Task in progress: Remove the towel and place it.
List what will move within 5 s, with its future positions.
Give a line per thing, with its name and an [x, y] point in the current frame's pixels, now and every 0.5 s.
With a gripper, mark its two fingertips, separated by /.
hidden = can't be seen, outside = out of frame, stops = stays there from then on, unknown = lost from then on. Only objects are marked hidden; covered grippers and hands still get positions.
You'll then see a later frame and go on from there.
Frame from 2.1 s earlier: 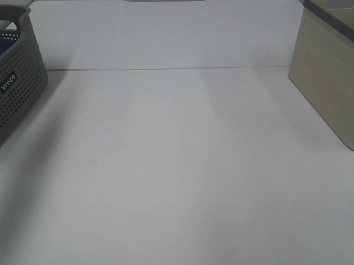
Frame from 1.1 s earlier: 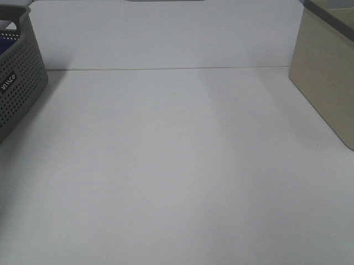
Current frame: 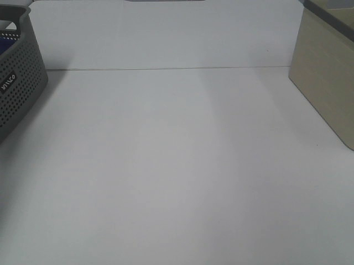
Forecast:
blue towel: [5, 45] [5, 45] [5, 45] [5, 45] [4, 42] hidden [31, 29] [65, 43] [73, 43] [95, 49] [102, 54]
right gripper: outside outside outside outside outside outside outside [313, 162]/[340, 113] [244, 84]/[258, 59] [192, 63]/[199, 48] [157, 63]/[164, 54]

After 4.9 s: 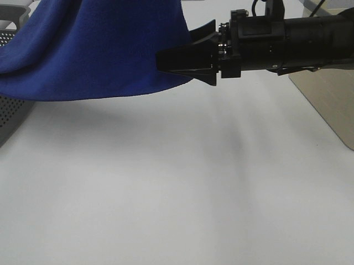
blue towel: [102, 53] [104, 57] [111, 57] [143, 56] [207, 84] [198, 62] [180, 59] [187, 52] [184, 42] [182, 39] [185, 39]
right gripper: [157, 61]/[165, 50] [157, 67]/[160, 63] [167, 74]/[167, 71] [205, 60]/[204, 56] outside outside outside outside outside outside outside

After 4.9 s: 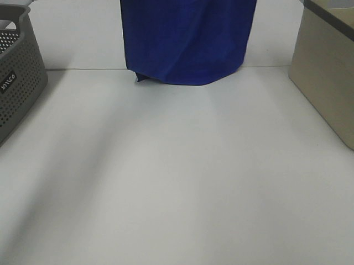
blue towel: [186, 39] [184, 40] [185, 42] [192, 46] [189, 61] [183, 96] [177, 131] [196, 178] [205, 189] stops
left gripper: outside outside outside outside outside outside [18, 114]/[21, 108] [22, 226]/[25, 221] outside outside outside
right gripper: outside outside outside outside outside outside [351, 106]/[350, 100] [339, 220]/[337, 215] outside outside outside

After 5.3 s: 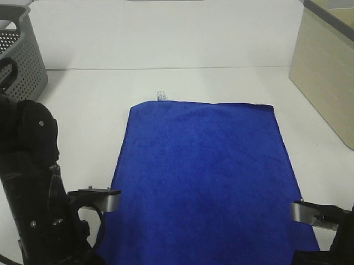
left gripper: outside outside outside [76, 157]/[110, 178] [79, 92]/[112, 102] [100, 93]/[131, 102] [108, 100]/[138, 108] [113, 108]/[143, 115] [117, 113]/[146, 119] [122, 114]/[148, 119] [138, 112]/[152, 115]
right gripper: outside outside outside [323, 177]/[282, 176] [316, 86]/[276, 88] [291, 88]/[258, 94] [286, 99]/[254, 104] [285, 111]/[255, 115] [284, 119]/[255, 121] [278, 118]/[253, 120] [264, 115]/[247, 117]

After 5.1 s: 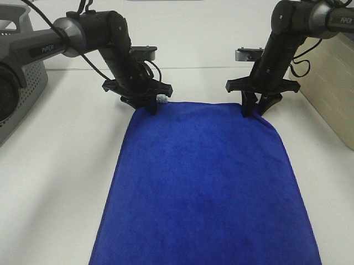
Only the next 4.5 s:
blue towel: [204, 192] [201, 191] [194, 185] [187, 175] [180, 169] [177, 169] [176, 170] [176, 173] [175, 173] [174, 174]
left gripper: [142, 111]/[153, 114] [143, 110]/[146, 111] [134, 96]/[137, 97] [127, 75]/[130, 75] [125, 60]/[129, 60] [126, 61]/[130, 60] [128, 66]/[131, 66] [131, 74]/[134, 74] [129, 74]/[132, 74] [126, 73]/[129, 72]
right gripper: [260, 115]/[246, 116] [250, 114]/[247, 115] [243, 101]/[241, 100] [235, 73]/[232, 72] [228, 63]/[225, 61] [224, 61]/[221, 59] [220, 61]/[218, 59] [219, 68]/[217, 66] [219, 70]/[216, 68] [218, 73]/[216, 71]

